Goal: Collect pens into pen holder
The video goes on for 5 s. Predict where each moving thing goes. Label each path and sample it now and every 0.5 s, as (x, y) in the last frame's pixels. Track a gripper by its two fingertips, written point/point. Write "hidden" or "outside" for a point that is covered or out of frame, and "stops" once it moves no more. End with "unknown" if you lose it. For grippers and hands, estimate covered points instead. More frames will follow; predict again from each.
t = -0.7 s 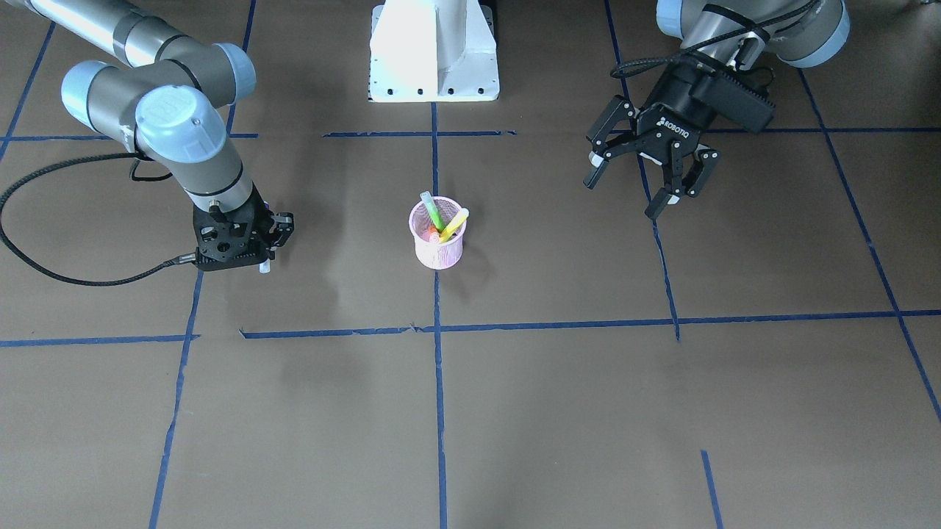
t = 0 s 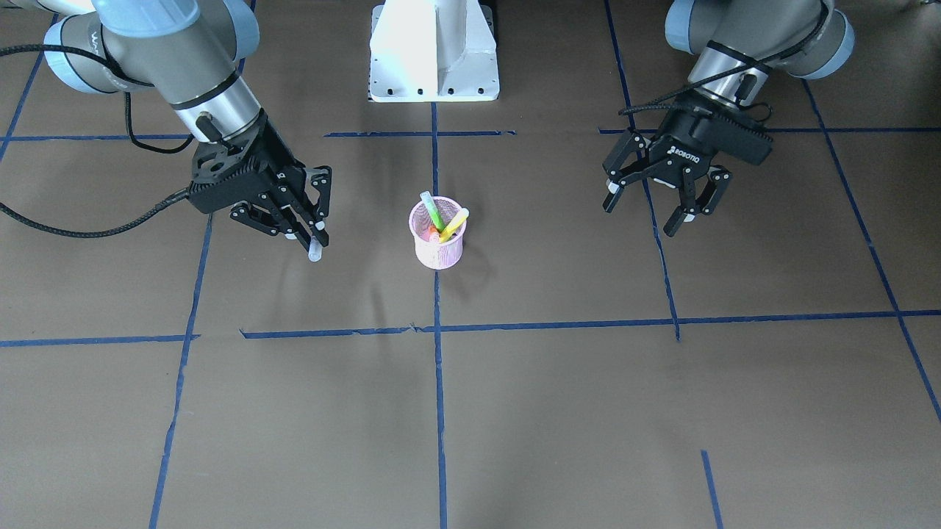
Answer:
purple pen with clear cap: (306, 237) (363, 210) (398, 199) (414, 202) (421, 217) (429, 233) (434, 244) stops
robot's left gripper: (664, 233)/(608, 211) (666, 241)/(611, 222) (669, 243)/(614, 224) (677, 243)/(624, 226) (677, 243)/(624, 226) (678, 243)/(624, 226) (705, 243)/(650, 227) (792, 243)/(733, 230) (920, 241)/(854, 236) outside outside
robot's right gripper: (328, 243)/(317, 247) (392, 223)/(382, 229) (421, 213)/(410, 218) (428, 215)/(418, 220) (437, 213)/(423, 219) (462, 199)/(423, 218) (473, 171)/(417, 198) (406, 198)/(343, 213) (239, 249)/(163, 257) (52, 254)/outside outside

